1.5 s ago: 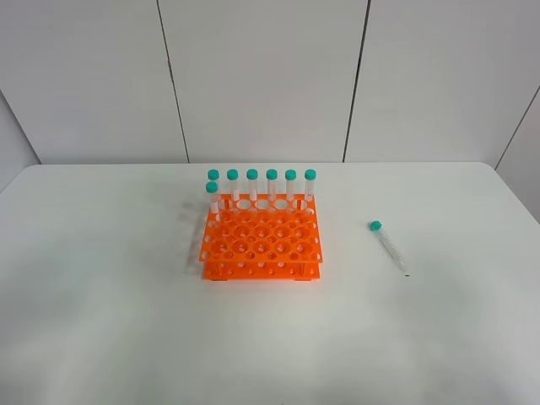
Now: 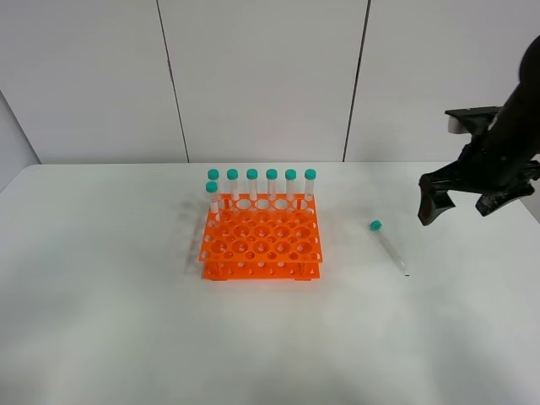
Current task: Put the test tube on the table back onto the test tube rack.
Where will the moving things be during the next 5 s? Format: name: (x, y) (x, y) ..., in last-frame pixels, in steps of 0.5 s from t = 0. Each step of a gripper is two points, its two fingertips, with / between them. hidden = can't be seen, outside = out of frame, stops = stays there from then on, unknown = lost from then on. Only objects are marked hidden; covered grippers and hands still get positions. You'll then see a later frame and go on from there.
clear test tube with green cap: (389, 246) (389, 246) (389, 246) (389, 246) (389, 246) (393, 237) (407, 184) (339, 172) (286, 217) (277, 215) (276, 210)
right gripper: (424, 224)/(483, 214) (400, 239)/(454, 228) (376, 253)/(424, 242) (377, 257)/(419, 247) (378, 260)/(415, 252) (390, 253)/(408, 248) (407, 203)/(418, 200) (344, 195)/(352, 197) (292, 236)/(300, 242) (282, 233)/(290, 240) (280, 229)/(288, 236)

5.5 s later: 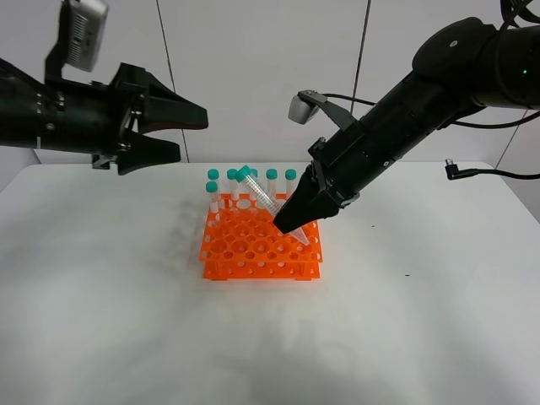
clear test tube with green cap: (273, 207) (273, 205) (272, 199) (272, 196) (273, 194) (274, 192) (274, 190) stops
left gripper: (207, 120)/(180, 154) (241, 136)/(215, 170) (251, 134)/(227, 170) (258, 133)/(233, 169) (266, 136)/(241, 170) (271, 136)/(246, 169) (270, 136)/(247, 166) (268, 139)/(249, 164) (265, 144)/(252, 161) (261, 148)/(251, 160) (261, 148)/(251, 160)
right gripper: (276, 226)/(284, 233) (275, 225)/(284, 232) (273, 219)/(282, 225) (273, 215)/(281, 222) (273, 212)/(280, 219) (273, 210)/(281, 217) (273, 208)/(281, 215) (273, 208)/(280, 214) (272, 207)/(280, 214) (271, 206)/(278, 213) (273, 201)/(282, 209)

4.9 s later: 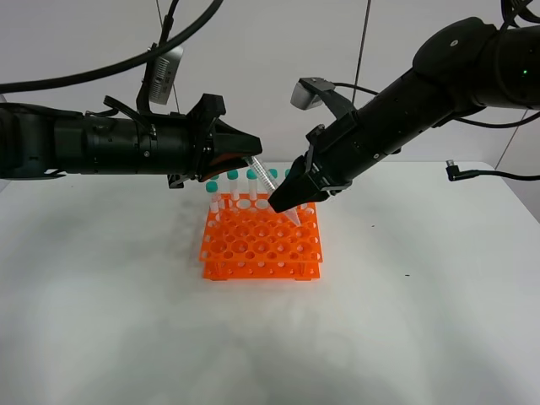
clear test tube with green cap: (272, 188) (273, 188) (273, 189) (273, 190) (273, 190) (273, 191) (273, 194) (273, 192) (260, 124) hidden hidden
left gripper: (261, 148)/(251, 160) (261, 148)/(251, 160) (262, 148)/(251, 161) (262, 149)/(251, 162) (262, 149)/(251, 162) (262, 150)/(251, 162) (262, 153)/(251, 165) (261, 149)/(251, 162) (240, 72)/(229, 89) (232, 79)/(223, 105) (223, 86)/(217, 121)
right gripper: (269, 204)/(278, 213) (291, 184)/(301, 192) (338, 168)/(362, 171) (425, 183)/(485, 175) (469, 281)/(520, 276) (504, 363)/(538, 361) outside outside outside outside outside

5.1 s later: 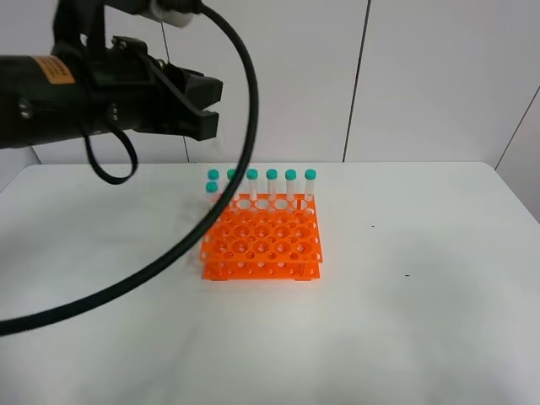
clear test tube with green cap: hidden (241, 183) (242, 176) (235, 178) (234, 184) (232, 185) (231, 183) (231, 185) (232, 191) (233, 198) (234, 205)
left gripper: (221, 88)/(216, 125) (251, 145)/(259, 174) (257, 153)/(269, 176) (247, 156)/(259, 177) (247, 162)/(259, 183) (244, 164)/(256, 183) (241, 162)/(254, 180) (242, 163)/(254, 181) (243, 169)/(257, 188) (244, 176)/(257, 195) (244, 183)/(257, 201)

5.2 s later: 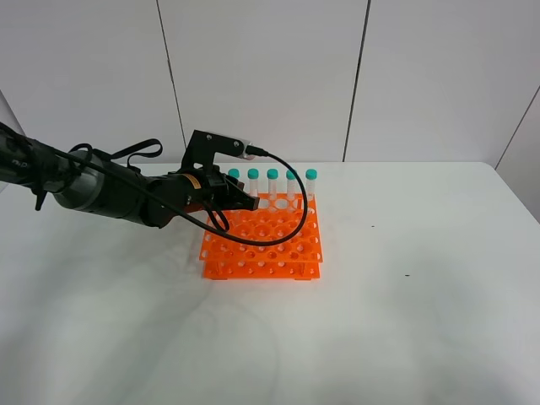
left gripper: (244, 186)/(257, 203) (244, 186)/(257, 204) (245, 184)/(258, 202) (247, 170)/(256, 186) (237, 145)/(246, 162) (217, 166)/(219, 188) (142, 224)/(162, 240) (29, 267)/(85, 266) outside outside outside

